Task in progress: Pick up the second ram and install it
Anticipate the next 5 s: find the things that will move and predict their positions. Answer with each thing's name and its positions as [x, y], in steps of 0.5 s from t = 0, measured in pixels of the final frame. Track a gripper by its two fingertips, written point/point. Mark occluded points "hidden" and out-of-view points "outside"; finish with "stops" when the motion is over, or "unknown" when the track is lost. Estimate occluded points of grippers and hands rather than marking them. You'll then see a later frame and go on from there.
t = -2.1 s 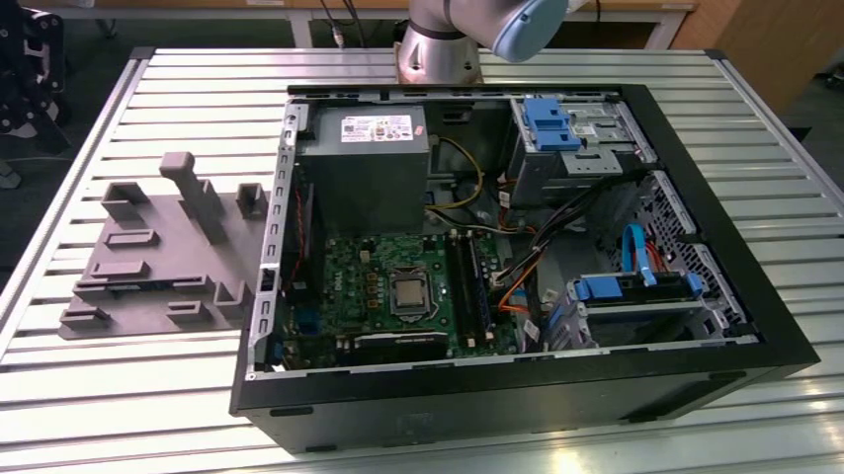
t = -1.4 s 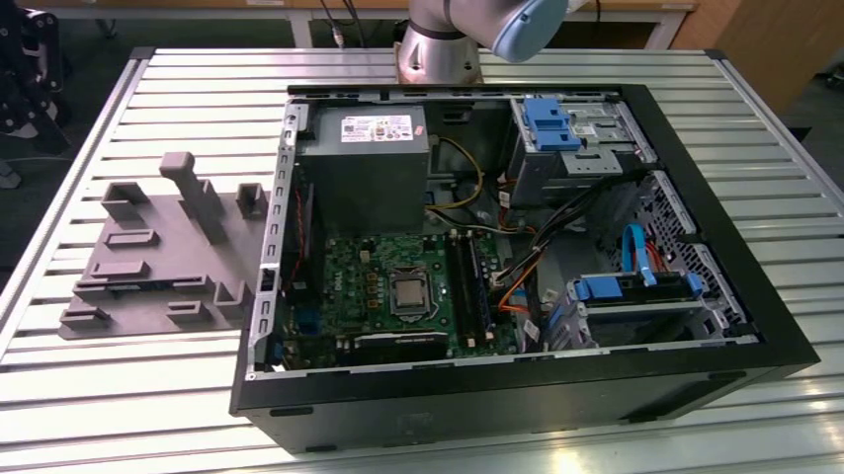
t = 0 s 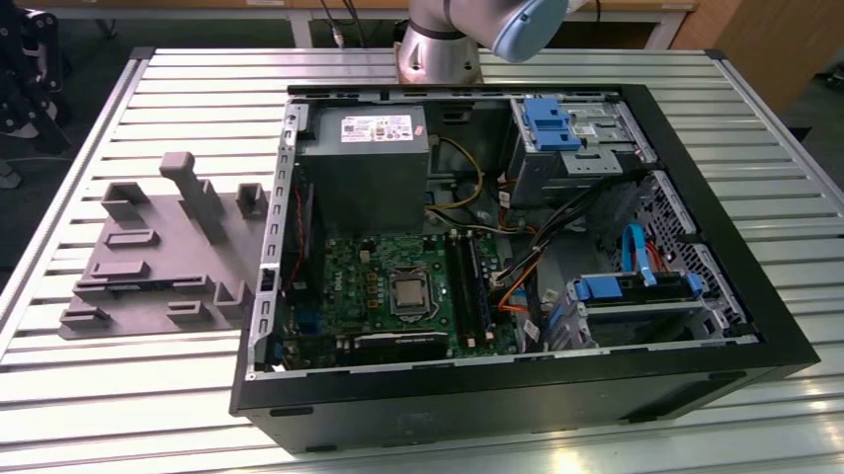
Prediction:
gripper: [63, 160]/[62, 160] [62, 160]/[62, 160] [62, 160]/[62, 161] [62, 161]/[62, 161] [62, 161]/[62, 161] [62, 161]/[62, 161] [62, 161]/[62, 161] [63, 162]/[62, 162] [64, 162]/[63, 163] [66, 165]/[64, 171] [74, 165]/[64, 182]

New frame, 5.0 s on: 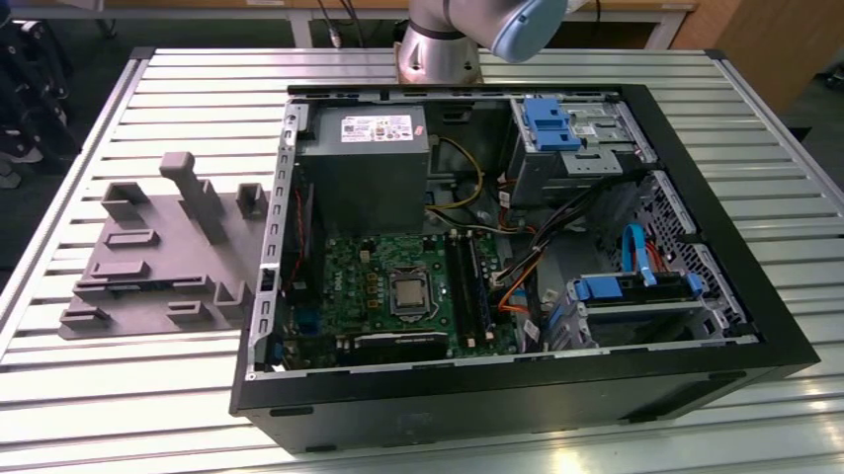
gripper: [74, 165]/[64, 182] [77, 169]/[65, 189] [79, 171]/[67, 191] [79, 171]/[67, 191] [79, 171]/[67, 191] [81, 171]/[69, 192] [82, 172]/[70, 193] [83, 173]/[71, 194] [83, 174]/[72, 194] stops

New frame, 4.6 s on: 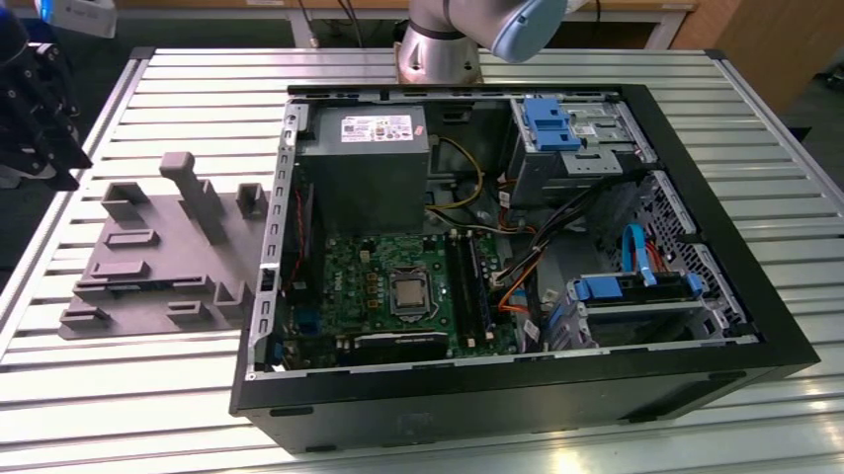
gripper: [85, 176]/[74, 197] [87, 179]/[76, 200] [89, 181]/[78, 202] [90, 182]/[79, 203] [91, 183]/[80, 204] [92, 184]/[81, 205] [93, 186]/[83, 207] [94, 187]/[83, 208] [95, 189]/[84, 210] [95, 194]/[84, 214] [96, 198]/[85, 218]

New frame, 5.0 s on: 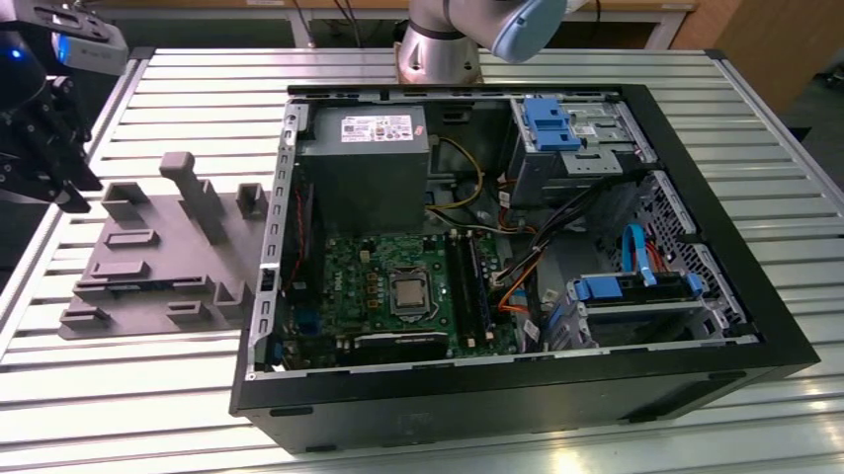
gripper: [96, 198]/[85, 218] [99, 204]/[88, 225] [100, 211]/[90, 231] [101, 219]/[91, 240] [102, 223]/[92, 244] [102, 223]/[92, 244] [103, 224]/[93, 244] [105, 226]/[95, 247] [108, 233]/[98, 253] [111, 239]/[101, 260] [112, 241]/[103, 261]

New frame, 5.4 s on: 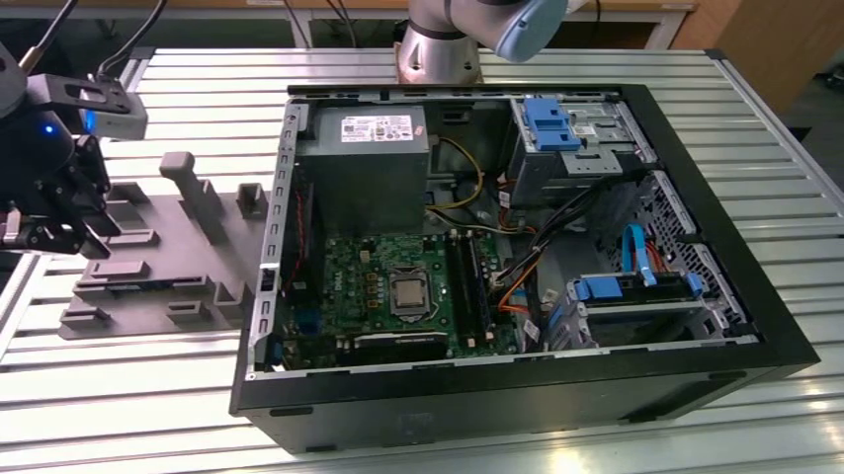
gripper: [113, 242]/[104, 262] [114, 244]/[105, 264] [119, 250]/[110, 270] [121, 253]/[112, 274] [125, 258]/[116, 278] [128, 262]/[119, 283] [129, 265]/[121, 285] [132, 268]/[124, 288] [135, 271]/[127, 291] [139, 275]/[131, 295] [142, 278]/[135, 298]

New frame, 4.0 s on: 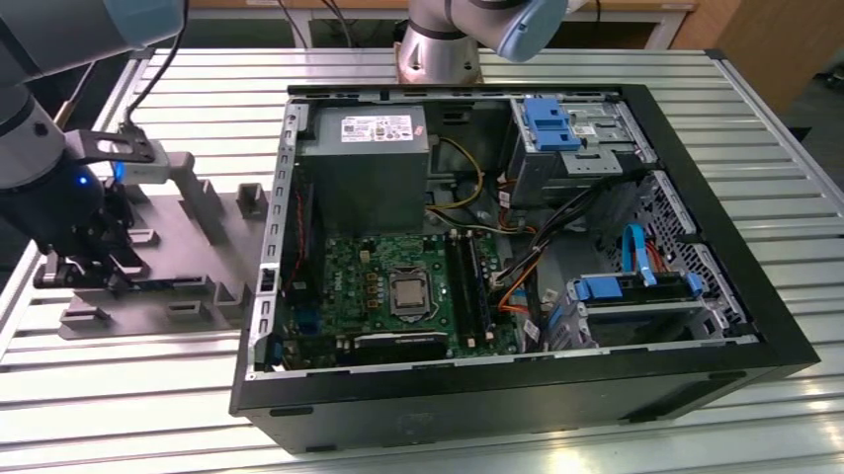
gripper: [135, 271]/[127, 291] [139, 275]/[131, 295] [142, 278]/[135, 298] [145, 279]/[138, 299] [145, 281]/[138, 299] [144, 284]/[140, 298] stops

